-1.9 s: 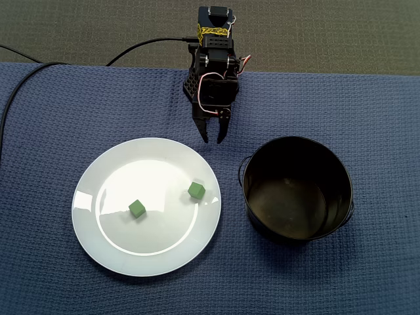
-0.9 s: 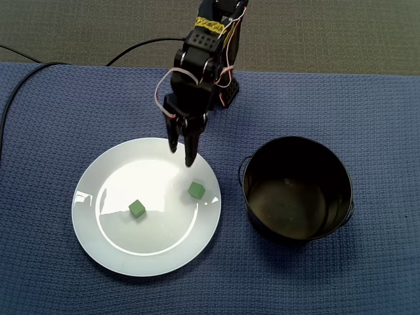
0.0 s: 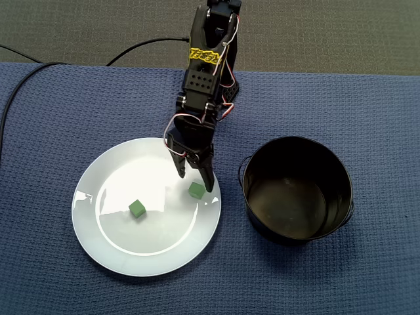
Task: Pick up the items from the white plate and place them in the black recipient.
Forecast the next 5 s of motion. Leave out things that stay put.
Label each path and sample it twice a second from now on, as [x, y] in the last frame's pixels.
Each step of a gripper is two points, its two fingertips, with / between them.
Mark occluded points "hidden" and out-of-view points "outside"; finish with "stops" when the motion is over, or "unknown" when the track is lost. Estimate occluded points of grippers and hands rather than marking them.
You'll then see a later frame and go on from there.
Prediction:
small green cube: [196, 190] [196, 190] [188, 188] [193, 175] [268, 157] [297, 189] [308, 196] stops
gripper: [181, 180]/[195, 193] [183, 187]/[195, 197] [183, 189]/[184, 190] [181, 180]/[182, 181] [280, 157]/[283, 157] [295, 189]/[297, 190] [284, 180]/[308, 188] [184, 154]/[200, 175] [140, 180]/[150, 203] [137, 194]/[149, 218] [127, 193]/[137, 216]

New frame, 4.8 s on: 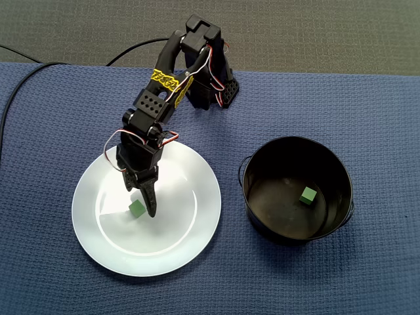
small green cube: [137, 209] [137, 209] [136, 207] [129, 201] [185, 198] [241, 194] [297, 191] [291, 193] [286, 194] [282, 196] [282, 196]
gripper: [128, 192]/[139, 216] [126, 199]/[135, 217] [125, 201]/[130, 211] [124, 201]/[125, 202] [159, 188]/[160, 189] [286, 172]/[289, 172] [290, 190]/[300, 192] [256, 176]/[279, 179] [209, 159]/[230, 164] [203, 164]/[219, 166] [201, 151]/[212, 152]

